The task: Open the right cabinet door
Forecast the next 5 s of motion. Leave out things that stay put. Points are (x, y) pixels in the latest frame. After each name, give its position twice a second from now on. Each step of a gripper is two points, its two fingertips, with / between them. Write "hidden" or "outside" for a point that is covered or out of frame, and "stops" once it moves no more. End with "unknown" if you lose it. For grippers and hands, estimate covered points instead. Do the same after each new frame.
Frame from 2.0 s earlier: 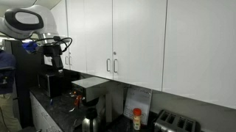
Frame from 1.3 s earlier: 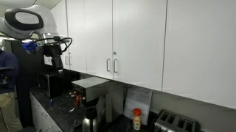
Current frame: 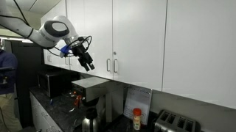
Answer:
gripper: (93, 69)/(89, 71) (102, 68)/(97, 70) (109, 67)/(103, 69) (109, 67)/(103, 69) (109, 67)/(103, 69) (109, 67)/(103, 69) (109, 67)/(103, 69) (109, 67)/(103, 69) (109, 67)/(103, 69) (109, 67)/(103, 69) (110, 65)/(105, 68)

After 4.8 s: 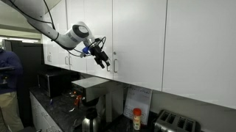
white cabinet door with lock and metal handle: (139, 43) (139, 43) (139, 43) (139, 43) (139, 43) (139, 43) (138, 43) (137, 43) (135, 43) (133, 44) (132, 44)
gripper: (109, 66)/(104, 68) (111, 64)/(106, 67) (114, 64)/(110, 68) (116, 62)/(112, 66) (117, 60)/(114, 64) (118, 60)/(115, 64) (118, 60)/(115, 64) (114, 60)/(112, 64) (111, 60)/(110, 64) (107, 60)/(107, 64) (103, 60)/(103, 64)

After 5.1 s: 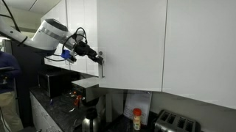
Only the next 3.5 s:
gripper: (103, 61)/(103, 64) (99, 61)/(99, 65) (96, 60)/(98, 64) (88, 66)/(90, 67) (80, 66)/(79, 67) (84, 63)/(82, 67) (82, 66)/(78, 68) (79, 65)/(71, 64)

